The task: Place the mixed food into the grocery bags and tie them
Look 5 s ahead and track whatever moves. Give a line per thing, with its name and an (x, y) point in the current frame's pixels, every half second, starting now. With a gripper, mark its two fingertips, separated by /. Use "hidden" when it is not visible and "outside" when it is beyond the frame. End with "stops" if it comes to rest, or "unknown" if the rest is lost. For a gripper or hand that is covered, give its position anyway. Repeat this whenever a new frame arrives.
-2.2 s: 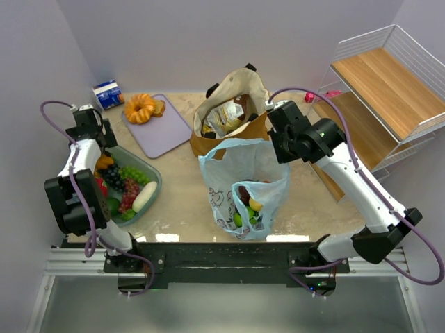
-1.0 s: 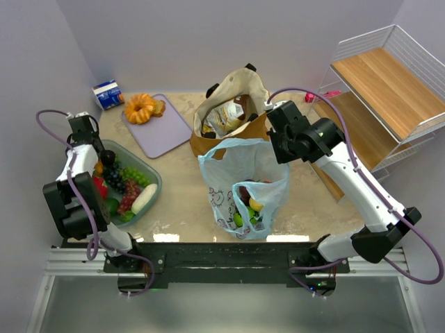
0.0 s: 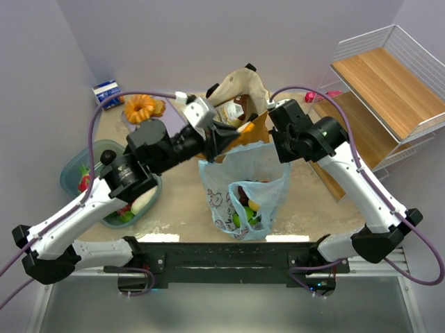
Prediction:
orange knobbly food piece: (241, 130) (263, 166) (268, 178) (263, 179) (260, 179) stops
dark purple round fruit: (108, 157) (108, 157) (108, 157) hidden (108, 157) (108, 157) (108, 155) (184, 122) (243, 152) (240, 183) (228, 206)
robot's left gripper: (237, 128)/(239, 131) (263, 159)/(265, 162) (257, 149)/(269, 171) (134, 105)/(160, 106) (88, 161)/(108, 153) (97, 161)/(114, 154) (99, 159)/(114, 153) (172, 117)/(189, 124) (247, 148)/(259, 164) (247, 143)/(264, 164) (200, 118)/(219, 139)

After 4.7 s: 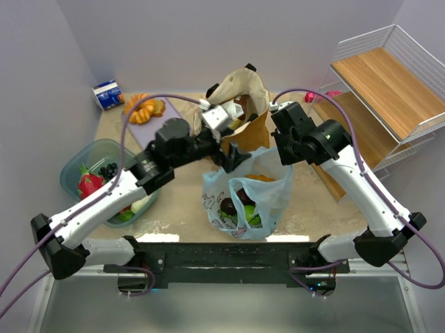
light blue plastic bag: (248, 194) (250, 196) (249, 193) (249, 189) (249, 187) (248, 185) stops
orange knobbly food piece: (260, 179) (258, 179) (252, 176) (247, 173) hidden hidden hidden hidden hidden (248, 166) (251, 166)
robot's left gripper: (234, 131)/(251, 153) (210, 149)/(222, 171) (217, 171)/(222, 194) (220, 185)/(222, 199) (225, 185)/(225, 185) (225, 174)/(225, 174) (224, 172)/(224, 172) (223, 170)/(223, 170) (220, 167)/(220, 167) stops
robot's right gripper: (287, 156)/(287, 156) (286, 155)/(286, 155) (279, 148)/(279, 148) (269, 138)/(269, 138) (258, 137)/(279, 129) (244, 191)/(258, 176) (225, 191)/(241, 174) (229, 188)/(239, 176) (228, 189)/(236, 180) (217, 201)/(228, 185) (221, 205)/(234, 188)

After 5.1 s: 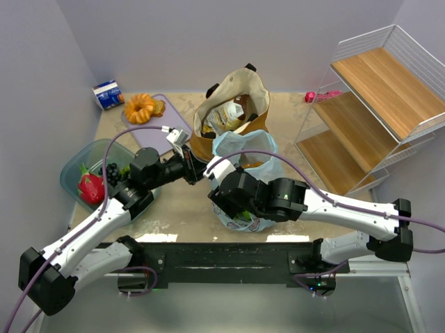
light blue plastic bag: (248, 182) (246, 182) (234, 180) (231, 192) (236, 193) (234, 201) (234, 204) (233, 205) (233, 205) (237, 199) (238, 197)
orange knobbly food piece: (252, 166) (252, 165) hidden hidden hidden (203, 198) (203, 198) (202, 198) (202, 198) hidden hidden
dark purple round fruit: hidden (233, 205) hidden hidden hidden (222, 223) (223, 223) (223, 223) (223, 223) hidden hidden
robot's left gripper: (216, 166)/(216, 166) (215, 165)/(215, 165) (192, 137)/(192, 137) (190, 158)/(190, 158) (199, 149)/(199, 149) (175, 143)/(194, 167) (178, 152)/(197, 174) (165, 146)/(188, 164) (164, 147)/(188, 165) (178, 133)/(198, 161) (209, 135)/(220, 164)
robot's right gripper: (224, 201)/(238, 185) (233, 190)/(233, 189) (267, 137)/(267, 137) (273, 145)/(273, 145) (254, 138)/(282, 121) (190, 146)/(209, 128) (200, 155)/(217, 140) (207, 181)/(219, 170) (205, 180)/(205, 179) (202, 155)/(202, 155) (208, 148)/(208, 148)

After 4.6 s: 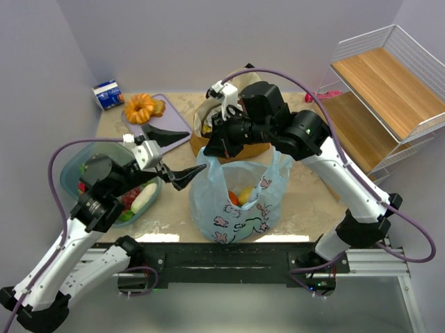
light blue plastic bag: (238, 198) (238, 197) (238, 197) (239, 195) (241, 194) (237, 191) (232, 188) (231, 189) (231, 189) (237, 178) (240, 175)
robot's left gripper: (189, 133)/(206, 163) (213, 137)/(223, 164) (219, 145)/(226, 169) (227, 155)/(231, 173) (230, 164)/(231, 168) (217, 149)/(217, 149) (211, 150)/(211, 150) (212, 152)/(212, 152) (212, 153)/(212, 153) (201, 148)/(201, 148) (213, 156)/(213, 156)
robot's right gripper: (205, 151)/(205, 151) (209, 149)/(209, 149) (211, 146)/(211, 146) (209, 141)/(209, 141) (211, 138)/(211, 138) (225, 125)/(248, 116) (269, 136)/(297, 131) (269, 142)/(294, 135) (261, 156)/(284, 148) (291, 134)/(291, 134) (285, 144)/(285, 144)

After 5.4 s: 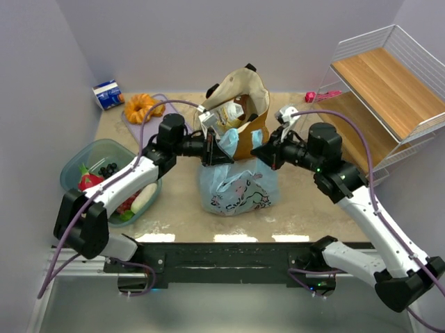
robot's left gripper: (234, 161)/(234, 161) (232, 170)/(233, 174) (225, 163)/(227, 178) (232, 153)/(232, 167) (235, 157)/(234, 166) (237, 157)/(234, 168) (235, 165)/(235, 165) (233, 166)/(233, 166) (233, 167)/(233, 167) (233, 167)/(233, 167) (230, 157)/(230, 157)
robot's right gripper: (251, 151)/(251, 151) (232, 170)/(232, 170) (232, 170)/(232, 170) (234, 171)/(234, 171) (235, 173)/(235, 173) (234, 175)/(234, 175) (233, 180)/(235, 175) (240, 155)/(255, 140) (239, 160)/(252, 146) (240, 166)/(242, 161) (245, 155)/(245, 155)

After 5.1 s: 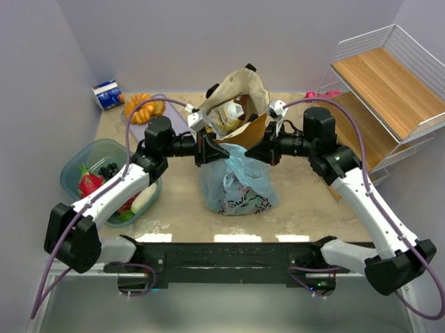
light blue plastic bag: (237, 183) (237, 185) (237, 187) (236, 187) (237, 188) (237, 188) (237, 189) (237, 190) (238, 193) stops
robot's left gripper: (229, 155)/(229, 155) (224, 147)/(224, 147) (224, 145)/(227, 160) (226, 146)/(227, 169) (231, 155)/(231, 180) (230, 152)/(234, 176) (231, 158)/(232, 161) (232, 163)/(232, 163) (229, 168)/(229, 168) (231, 169)/(232, 173) (232, 168)/(234, 177)
robot's right gripper: (245, 153)/(245, 153) (239, 161)/(239, 161) (238, 162)/(238, 162) (237, 163)/(237, 163) (237, 163)/(237, 163) (238, 163)/(238, 163) (238, 164)/(238, 164) (231, 177)/(231, 177) (234, 177)/(234, 177) (235, 181)/(235, 181) (235, 184)/(235, 184)

